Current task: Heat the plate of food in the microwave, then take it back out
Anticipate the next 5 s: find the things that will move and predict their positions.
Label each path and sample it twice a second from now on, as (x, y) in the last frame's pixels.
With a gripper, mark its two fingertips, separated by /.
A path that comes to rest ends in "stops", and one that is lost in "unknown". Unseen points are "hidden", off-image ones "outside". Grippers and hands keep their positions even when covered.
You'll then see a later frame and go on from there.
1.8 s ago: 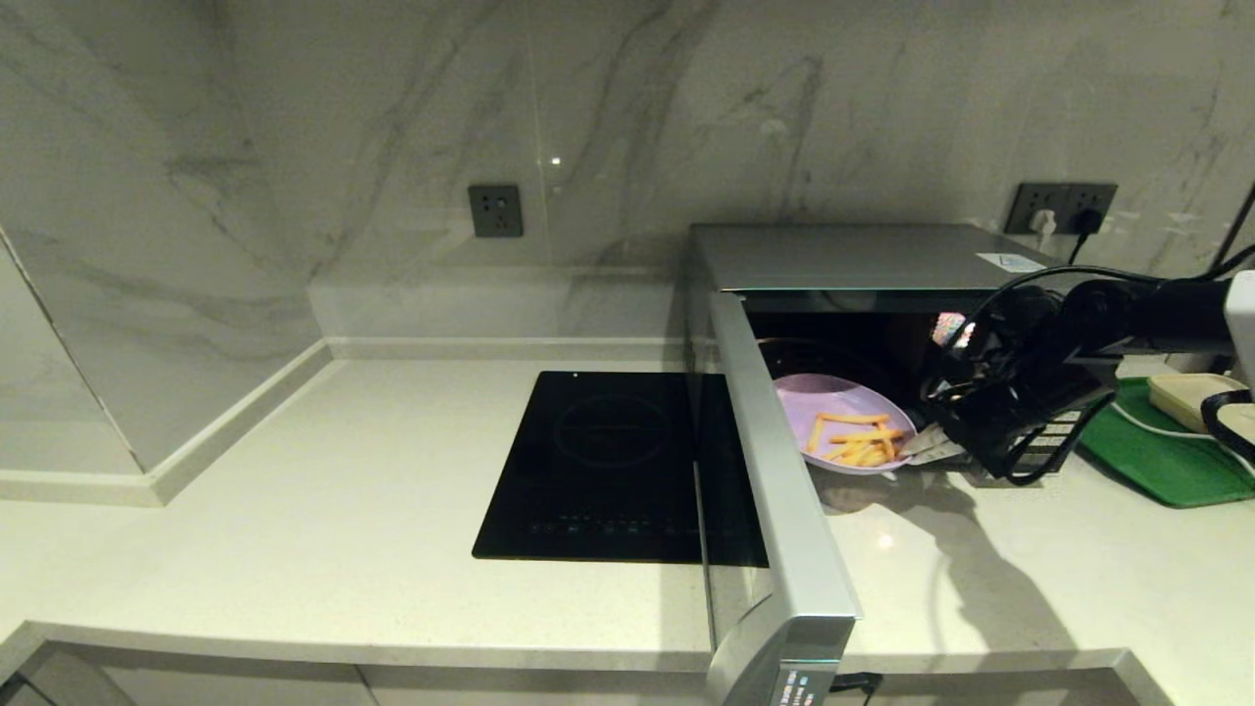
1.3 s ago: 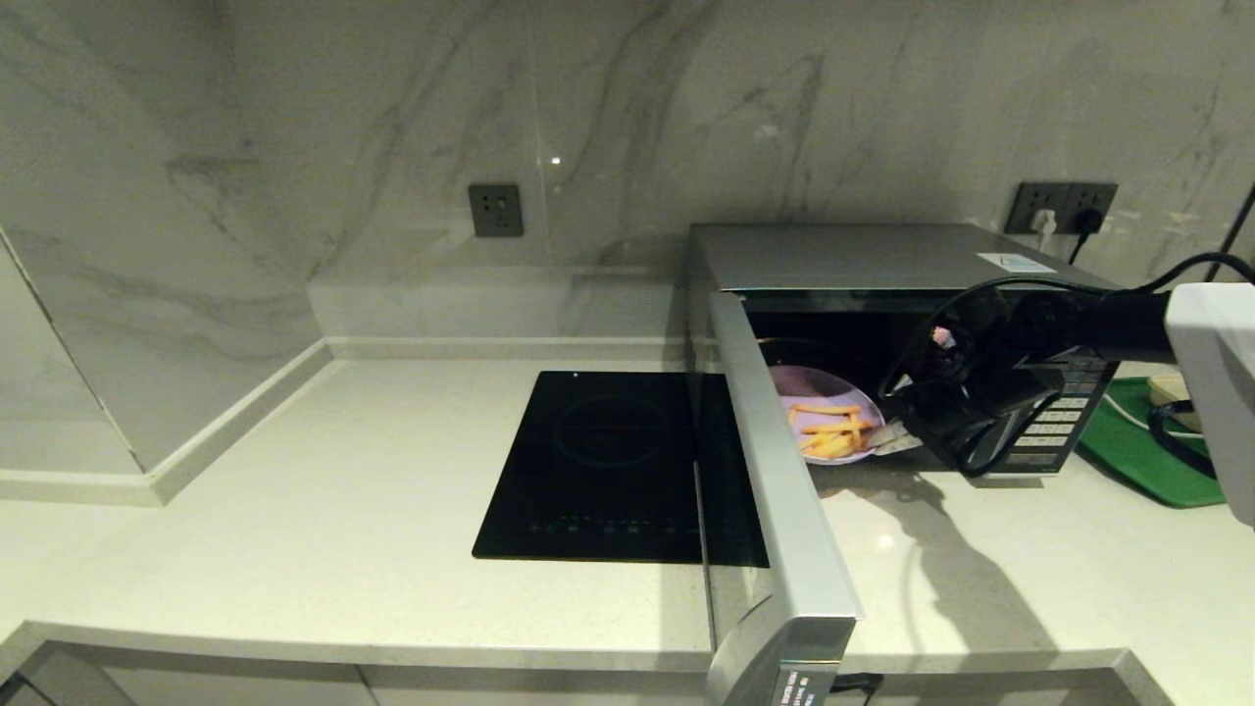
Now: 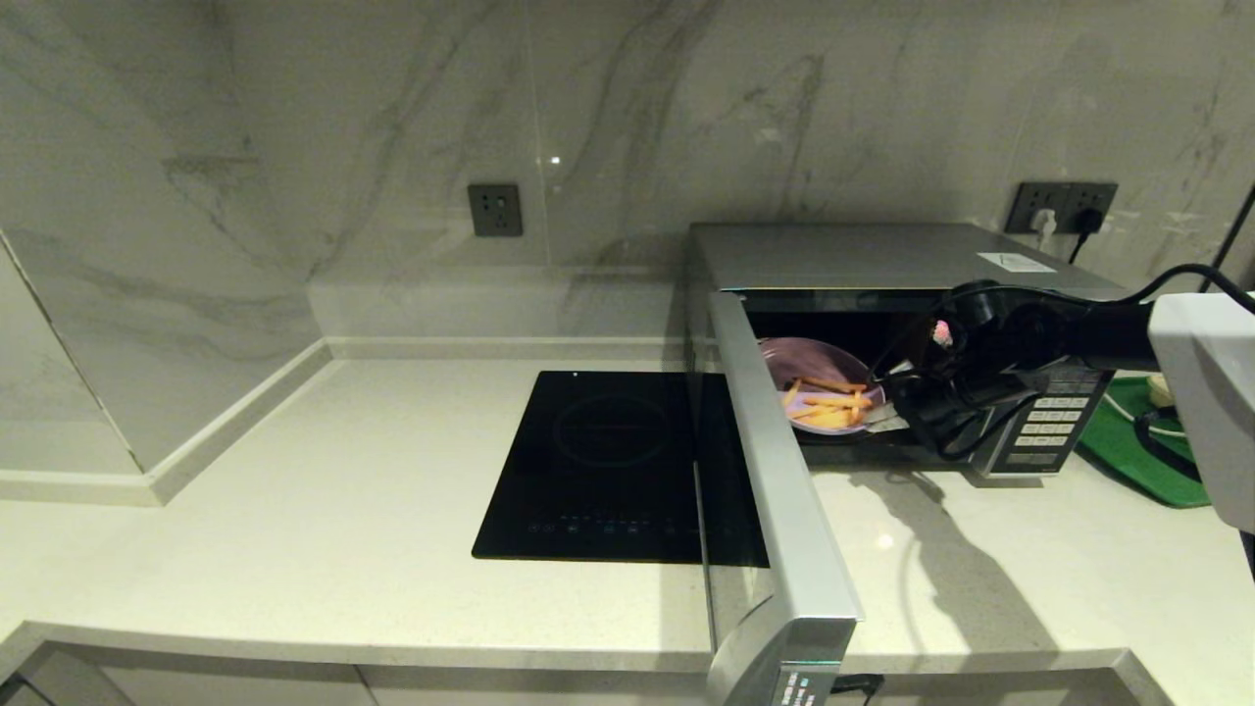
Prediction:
robot's right gripper: (873, 410)/(874, 411) (874, 411)/(874, 413) (874, 414)/(875, 415) (868, 398)/(887, 424) (867, 369)/(900, 413) (876, 380)/(919, 432) (937, 406)/(992, 465) (1111, 437)/(1155, 480) outside (1253, 457)/outside (1169, 485)/(1170, 486)

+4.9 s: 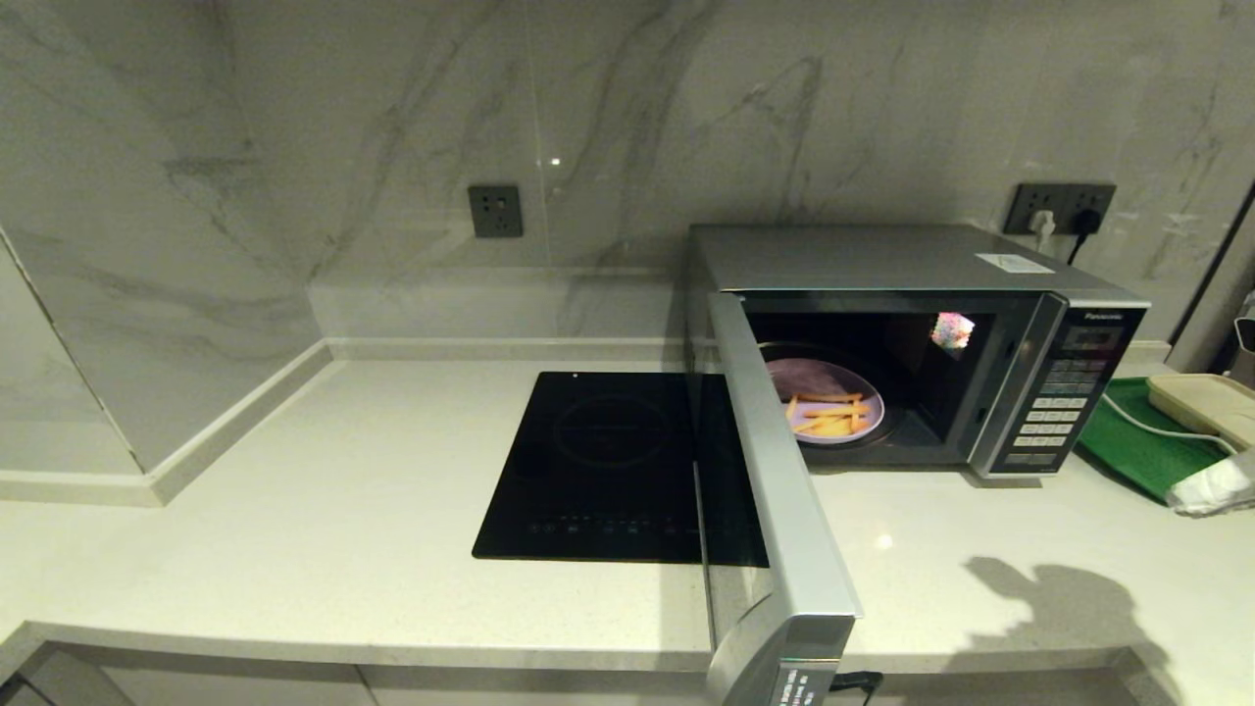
silver-framed glass microwave door: (753, 498) (753, 498) (753, 498) (753, 498) (753, 498) (753, 498) (753, 498) (793, 485) (849, 466) (900, 447) (895, 411)
robot's right gripper: (1178, 489)/(1180, 490) (1081, 370)/(1083, 371) (956, 331)/(959, 332) (914, 320)/(916, 321) (836, 368)/(839, 368) (733, 381)/(735, 381) (710, 413)/(713, 413) (725, 411)/(728, 411) (851, 407)/(854, 407) (996, 393)/(999, 394) (1080, 367)/(1082, 368)

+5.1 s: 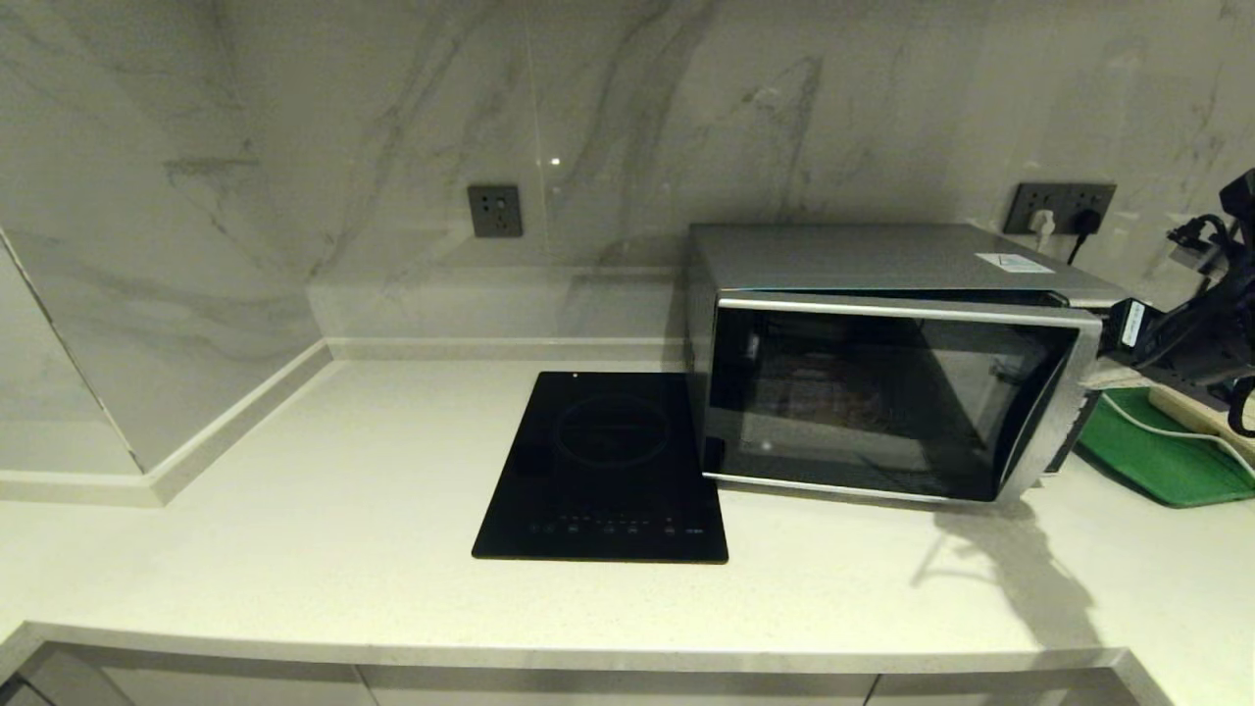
robot's right gripper: (1085, 364)/(1087, 365) (1065, 348)/(1068, 349) (1054, 327)/(1056, 328) (1047, 326)/(1049, 327) (1044, 317)/(1046, 318) (1057, 326)/(1059, 327) (1229, 430)/(1231, 432) outside (1182, 518)/(1184, 519) (1118, 484)/(1120, 485) (1103, 488)/(1105, 489)

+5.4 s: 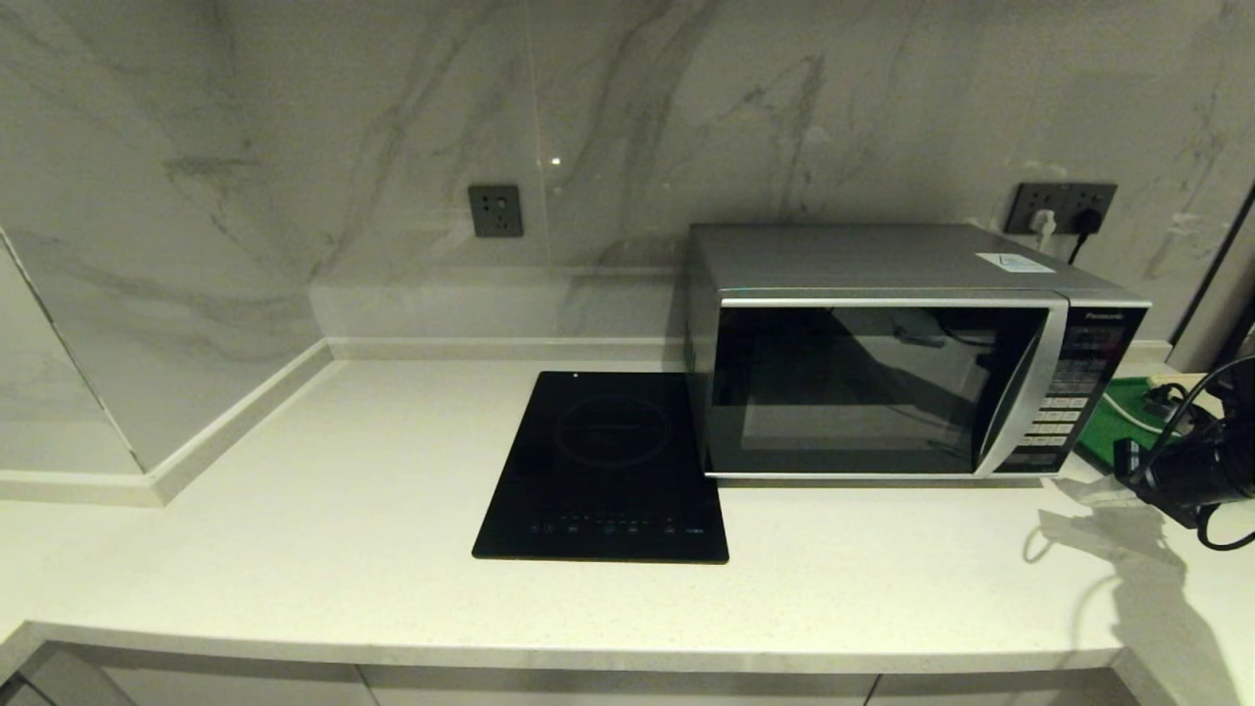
robot's right gripper: (1080, 486)/(1082, 487) (1053, 481)/(1054, 482) (1047, 469)/(1049, 469) (1045, 465)/(1046, 465) (1042, 453)/(1043, 454) (1038, 448)/(1039, 449) (1045, 455)/(1046, 456) (1119, 523)/(1120, 524) (1227, 419)/(1229, 420) (1149, 265)/(1151, 267) outside

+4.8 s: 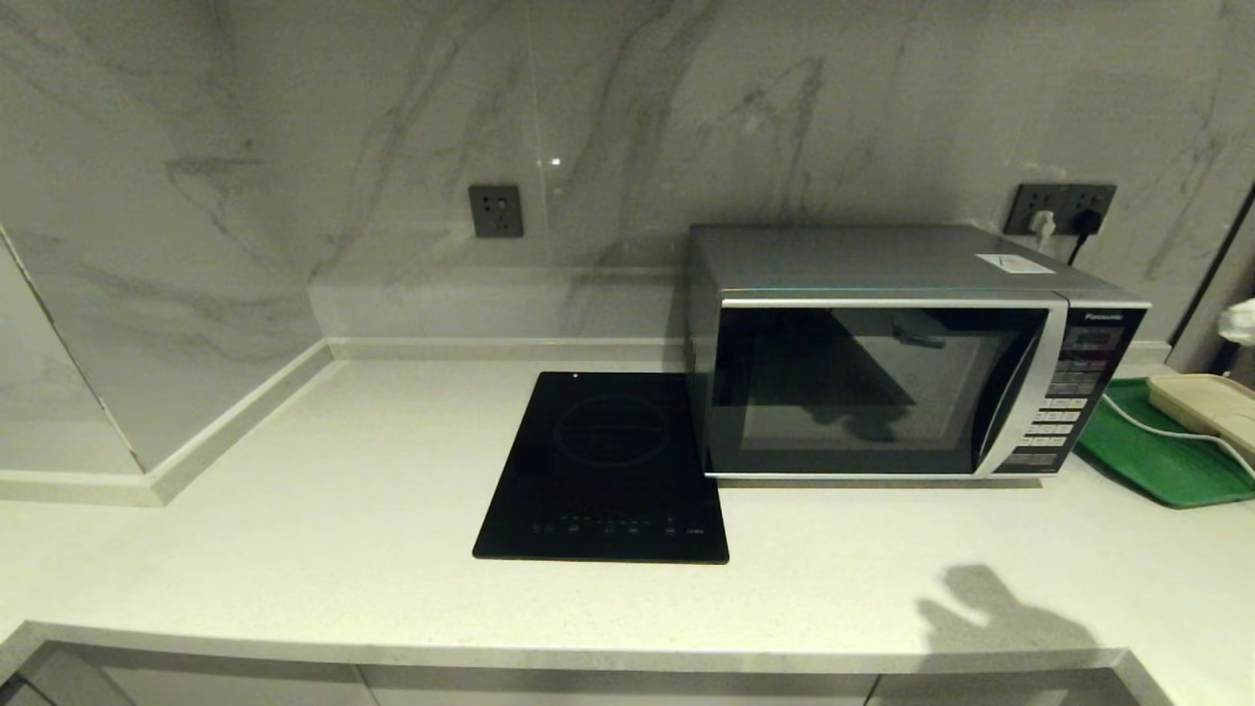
robot's right gripper: (1224, 306)/(1226, 307) outside outside outside outside outside outside outside outside outside (1216, 392)/(1220, 391)

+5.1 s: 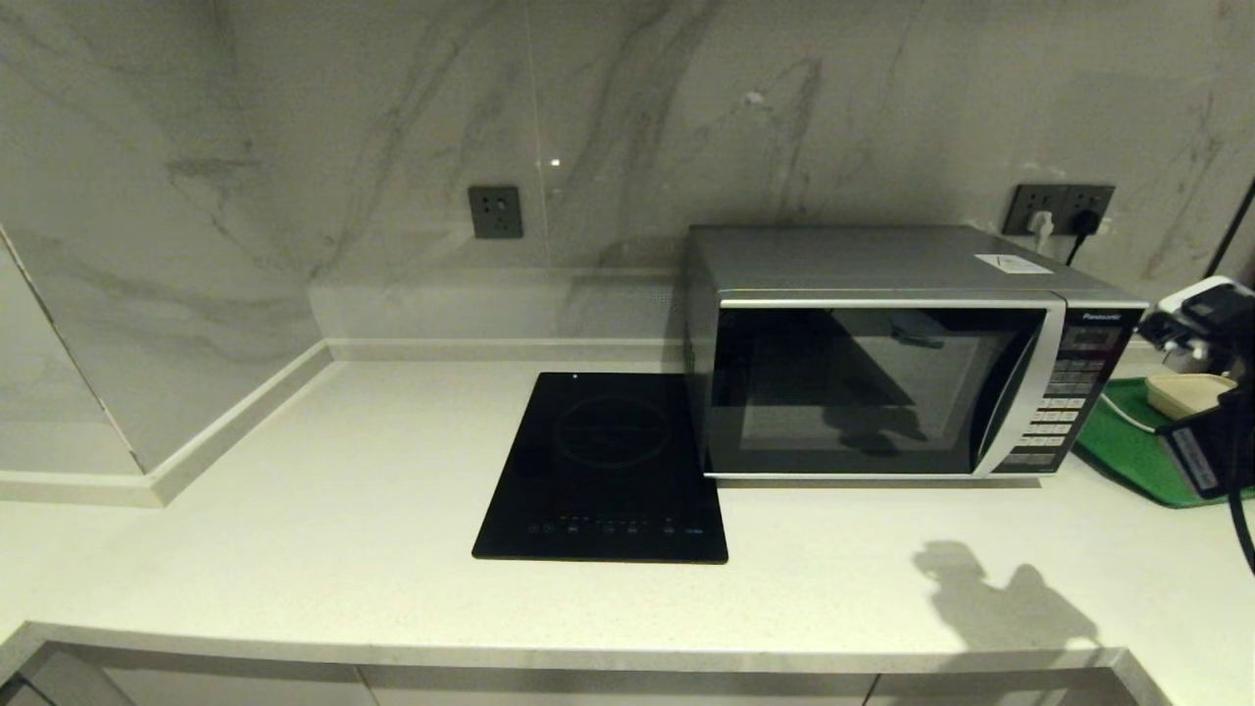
robot's right gripper: (1201, 409)/(1205, 408) (1098, 471)/(1144, 452) (989, 430)/(1078, 423) (968, 403)/(1062, 422) (979, 400)/(1068, 423) (989, 403)/(1082, 425) (997, 411)/(1091, 433) (1014, 412)/(1109, 437) (1021, 414)/(1115, 442) (1008, 391)/(1099, 418) (995, 389)/(1081, 416)

